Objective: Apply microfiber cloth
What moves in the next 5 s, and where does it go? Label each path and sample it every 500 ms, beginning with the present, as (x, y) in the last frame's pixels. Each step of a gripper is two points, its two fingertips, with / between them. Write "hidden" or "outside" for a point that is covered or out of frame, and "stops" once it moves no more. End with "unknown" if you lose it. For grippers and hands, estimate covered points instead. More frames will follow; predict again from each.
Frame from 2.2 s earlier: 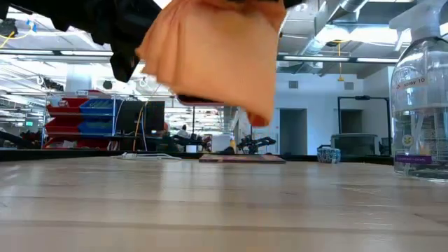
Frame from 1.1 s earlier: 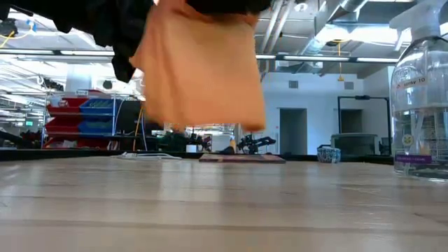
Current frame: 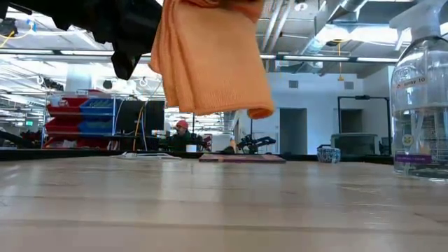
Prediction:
orange microfiber cloth: (211, 53) (214, 60) (216, 67) (218, 74) (250, 113) (235, 106) (179, 87) (183, 86) (186, 86) (181, 63) (169, 37)
left gripper: (195, 31)/(193, 38) (199, 21)/(198, 28) (204, 12)/(203, 19) (209, 3)/(207, 10) (207, 0)/(206, 2) (202, 0)/(201, 5) (200, 1)/(199, 8) (199, 3)/(197, 10) (198, 6)/(196, 13) stops
right gripper: (199, 0)/(203, 0) (197, 1)/(201, 0) (195, 3)/(200, 0) (193, 4)/(198, 0) (226, 63)/(235, 52) (226, 29)/(234, 19) (187, 13)/(194, 4) (193, 13)/(198, 4) (198, 13)/(203, 4) (191, 7)/(196, 2) (181, 0)/(187, 0)

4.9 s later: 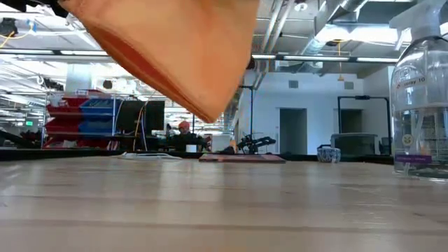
orange microfiber cloth: (171, 34) (160, 52) (186, 84) (195, 76) (193, 41) (184, 60) (200, 108) (224, 136) (275, 157) (306, 172) (305, 175)
smartphone in pink case: hidden (213, 32) (207, 22) (207, 21) (211, 24) hidden (204, 20) (205, 21) (206, 23) (208, 21) (207, 14)
left gripper: (196, 7)/(195, 14) (197, 13)/(196, 20) (195, 10)/(194, 17) (195, 8)/(193, 15) (195, 8)/(193, 15) (195, 7)/(193, 14) (196, 11)/(194, 17) (194, 6)/(193, 12) (194, 6)/(193, 12) (194, 6)/(193, 11) (195, 0)/(192, 3)
right gripper: (178, 0)/(184, 0) (193, 0)/(197, 0) (205, 28)/(205, 21) (207, 26)/(206, 20) (201, 4)/(202, 3) (203, 6)/(206, 0) (216, 48)/(215, 39) (260, 90)/(259, 80) (349, 112)/(341, 95) (384, 62)/(354, 27) outside

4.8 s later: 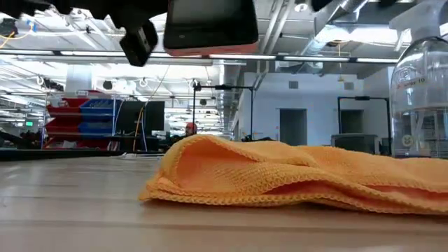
smartphone in pink case: (212, 11) (200, 18) (205, 24) (214, 31) (269, 68) (269, 67) (260, 66) (251, 65) (255, 4) (278, 0) (286, 4)
left gripper: (195, 0)/(193, 0) (196, 0)/(190, 8) (202, 5)/(195, 17) (206, 14)/(198, 19) (214, 30)/(209, 13) (262, 28)/(252, 39) (259, 48)/(251, 52) (256, 69)/(249, 65) (277, 3)/(270, 0) (293, 0)/(287, 0) (302, 7)/(295, 7)
right gripper: outside (270, 0)/(255, 0) (253, 0)/(241, 0) (246, 14)/(239, 9) (294, 67)/(294, 46) (302, 64)/(297, 50) (324, 60)/(312, 52) (347, 56)/(327, 53) outside outside outside

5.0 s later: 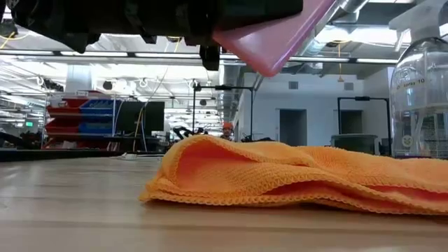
orange microfiber cloth: (305, 175) (305, 175) (305, 175) (305, 175) (305, 175) (279, 172) (242, 168) (213, 164) stops
smartphone in pink case: (286, 4) (286, 10) (285, 14) (284, 36) (274, 97) (261, 115) (249, 99) (240, 79) (240, 43) (239, 7) (234, 0)
clear spray bottle: (426, 94) (425, 95) (423, 96) (423, 93) (426, 87) (422, 83) (418, 78) (414, 74) (412, 75) stops
left gripper: (302, 7)/(295, 7) (302, 16)/(295, 16) (302, 20)/(295, 20) (300, 42)/(292, 41) (285, 112)/(278, 107) (269, 131)/(264, 127) (260, 111)/(254, 107) (253, 87)/(247, 83) (254, 48)/(249, 45) (256, 8)/(250, 8) (250, 0)/(245, 0)
right gripper: outside outside (443, 34)/(428, 38) (429, 34)/(416, 39) (417, 26)/(428, 27) (414, 23)/(426, 24) outside outside outside outside outside

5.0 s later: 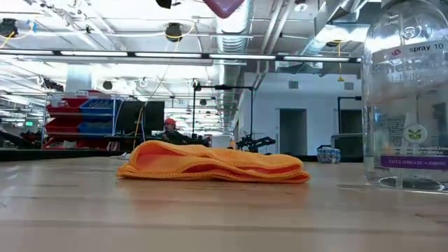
smartphone in pink case: (234, 0) (234, 1) (250, 15) (240, 36) (232, 54) (236, 50) (239, 50) (243, 52) (245, 53) (247, 42) (244, 17)
clear spray bottle: (410, 76) (410, 76) (410, 76) (410, 76) (410, 76) (410, 76) (402, 76) (395, 77) (392, 77) (383, 76) (386, 74)
left gripper: (251, 0)/(245, 0) (247, 2)/(241, 2) (250, 23)/(245, 20) (241, 45)/(236, 41) (233, 64)/(229, 60) (238, 58)/(233, 55) (243, 57)/(238, 53) (247, 57)/(242, 54) (249, 58)/(244, 55) (251, 48)/(246, 45) (248, 26)/(243, 24)
right gripper: outside outside outside outside outside outside outside (403, 2)/(359, 15) (388, 0)/(345, 24) (369, 0)/(330, 14) (364, 0)/(331, 6)

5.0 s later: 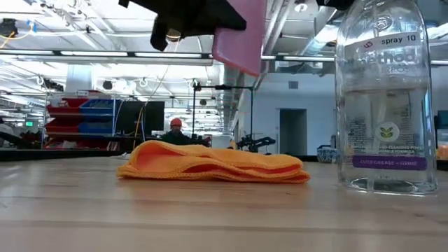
smartphone in pink case: (242, 17) (241, 17) (239, 11) (239, 12) (239, 14) (238, 18) (236, 22) stops
clear spray bottle: (386, 74) (393, 71) (400, 69) (411, 67) (395, 75) (407, 71) (421, 57) (433, 47) (444, 44) (445, 43) (407, 42)
left gripper: (246, 25)/(241, 24) (246, 26)/(240, 24) (244, 20)/(238, 18) (244, 21)/(238, 20) (244, 23)/(238, 21) (243, 27)/(237, 25) (240, 30)/(234, 28) stops
right gripper: (364, 0)/(332, 6) (373, 0)/(340, 6) outside (385, 0)/(346, 7) (388, 0)/(354, 10) outside outside outside outside outside outside

